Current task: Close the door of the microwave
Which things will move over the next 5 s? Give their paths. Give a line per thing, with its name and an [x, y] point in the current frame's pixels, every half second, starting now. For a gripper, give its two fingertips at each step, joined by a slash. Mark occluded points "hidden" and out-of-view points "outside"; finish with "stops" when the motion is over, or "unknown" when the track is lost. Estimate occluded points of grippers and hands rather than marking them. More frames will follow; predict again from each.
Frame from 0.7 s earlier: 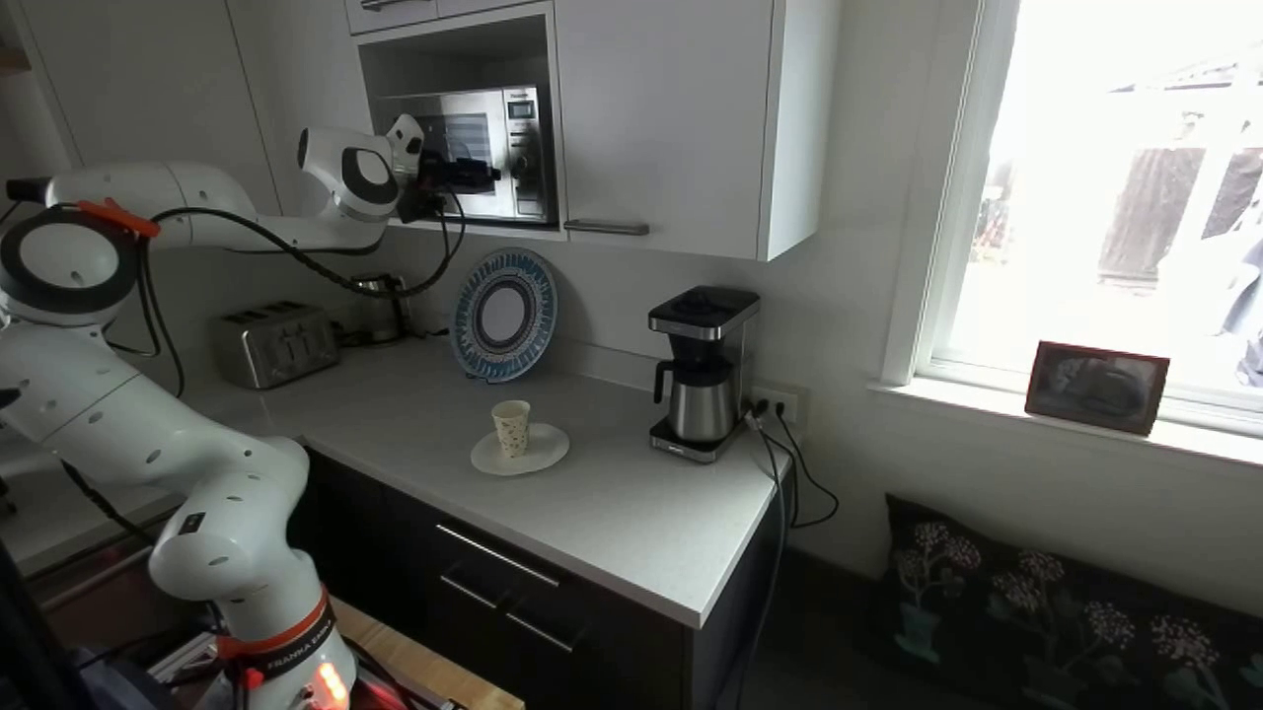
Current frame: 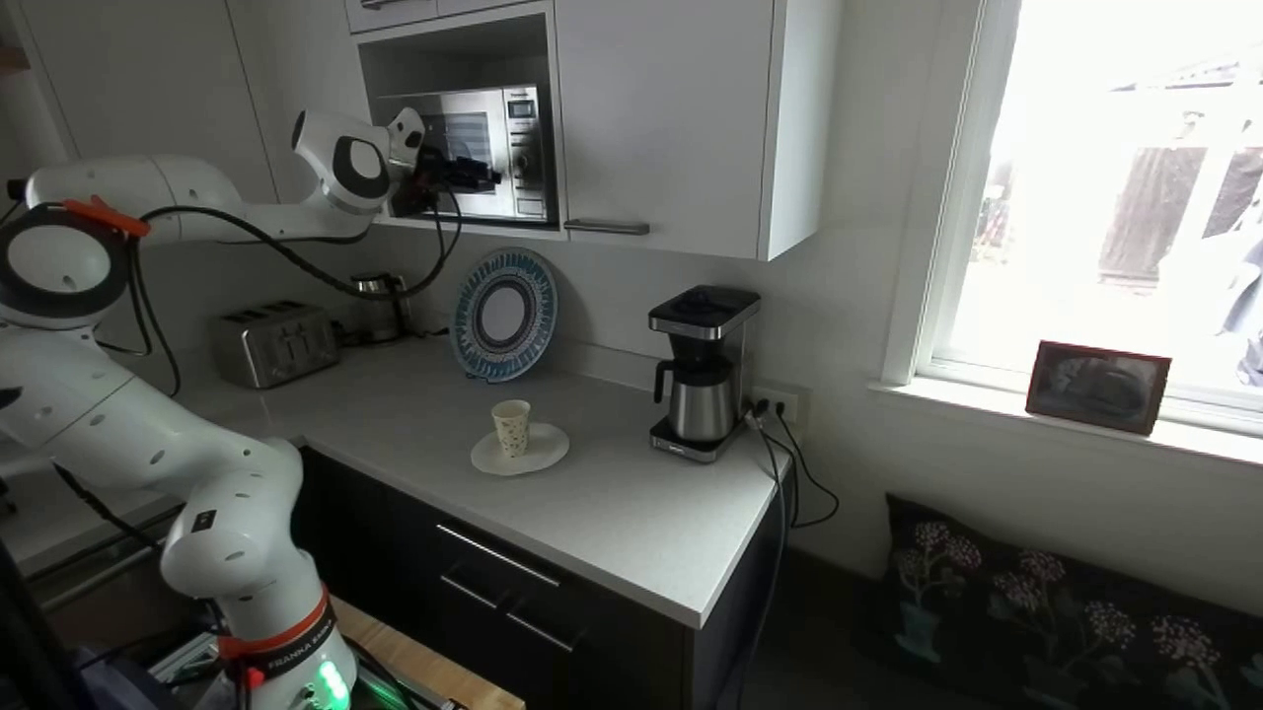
gripper: [499, 180]/[478, 187] [498, 178]/[477, 185] [507, 167]/[489, 176] [506, 168]/[488, 176] [521, 144]/[503, 162] [519, 149]/[500, 170] [525, 142]/[507, 166] [530, 150]/[518, 166] [531, 147]/[518, 166] [531, 155]/[522, 169] [529, 158]/[522, 168]

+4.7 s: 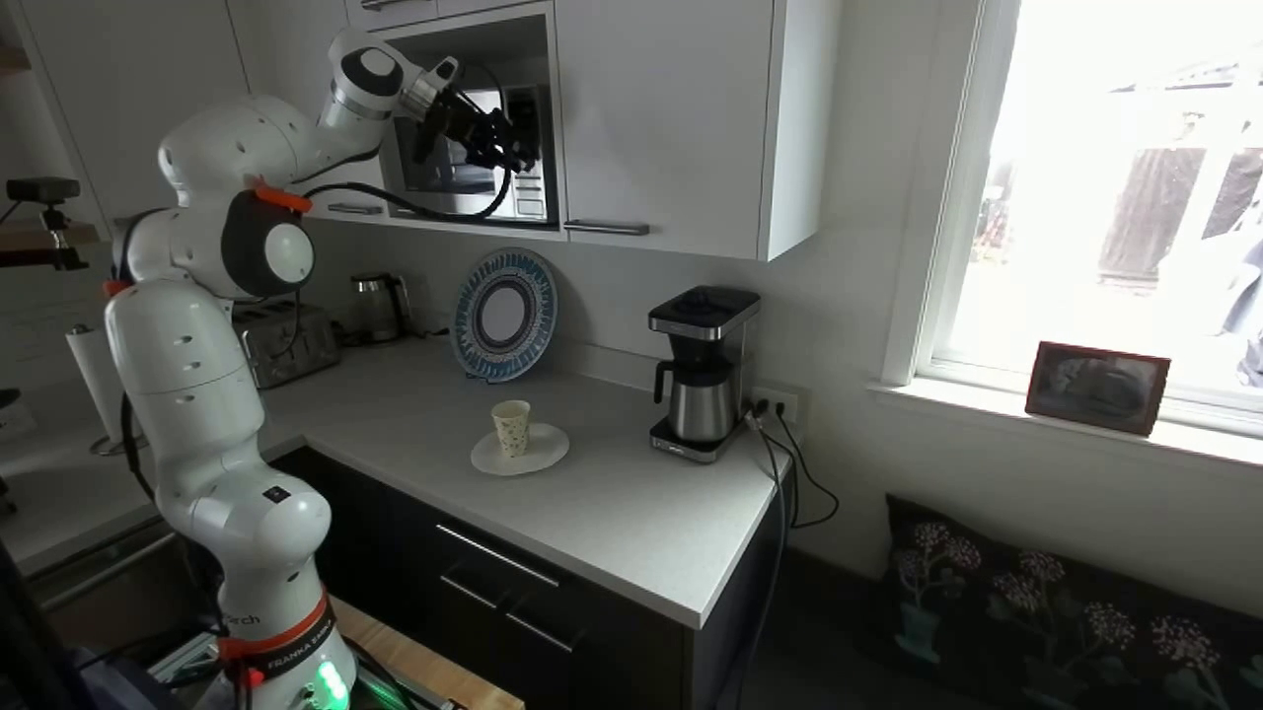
gripper: [529, 158]/[522, 169] [529, 158]/[522, 168] [529, 160]/[521, 168] [528, 163]/[520, 167] [528, 166]/[520, 166] [527, 168]/[519, 165] [526, 169]/[519, 164] [526, 171]/[519, 164] [536, 179]/[517, 167] [526, 159]/[501, 155] [503, 136]/[479, 140]

